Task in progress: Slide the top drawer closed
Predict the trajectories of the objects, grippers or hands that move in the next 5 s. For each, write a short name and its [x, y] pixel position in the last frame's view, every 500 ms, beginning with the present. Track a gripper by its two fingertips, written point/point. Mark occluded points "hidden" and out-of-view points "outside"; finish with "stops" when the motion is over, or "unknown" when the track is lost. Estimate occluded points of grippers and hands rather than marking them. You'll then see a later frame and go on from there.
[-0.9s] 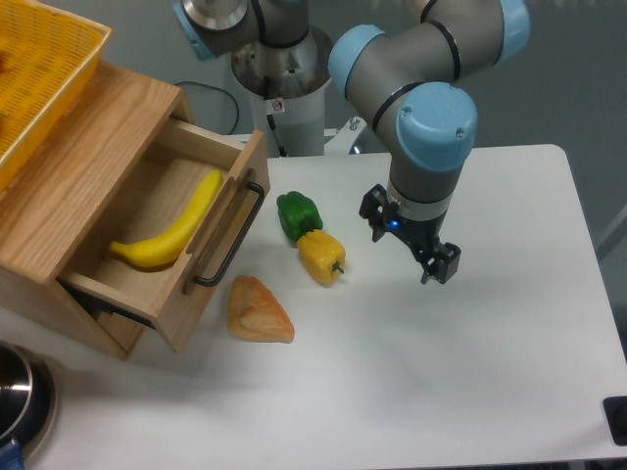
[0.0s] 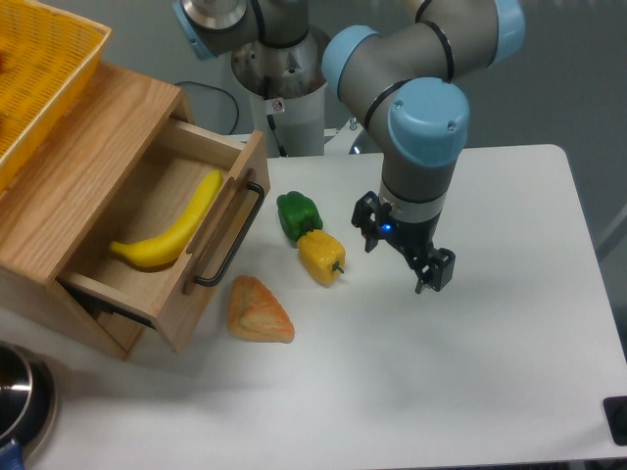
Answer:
wooden drawer with black handle: [174, 232] [174, 232] [174, 232] [174, 232] [174, 232] [174, 232] [171, 231] [157, 225] [138, 218] [117, 210] [98, 201]
yellow banana: [173, 228] [173, 228] [173, 228] [173, 228] [173, 228] [173, 228] [171, 227] [157, 222] [141, 216] [126, 209] hidden
gripper: [419, 286]/[373, 249] [401, 307]/[352, 273] [367, 277]/[336, 256] [323, 248]/[322, 247] [302, 248]/[302, 248] [272, 245]/[272, 245] [249, 245]/[249, 245] [235, 242]/[235, 242] [210, 240]/[210, 240] [188, 239]/[188, 239] [162, 235]/[162, 235]

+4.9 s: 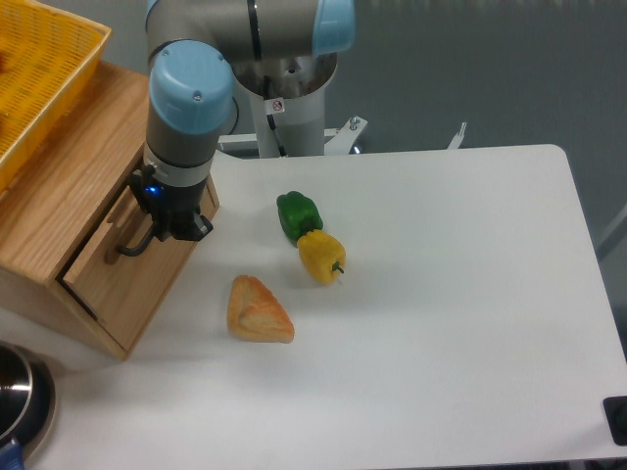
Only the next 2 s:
wooden drawer with black handle: [99, 202] [86, 197] stops
gripper: [164, 235]/[164, 235] [146, 232]/[146, 232] [146, 233]/[146, 233] [216, 259]/[188, 238] [379, 265]/[325, 241]

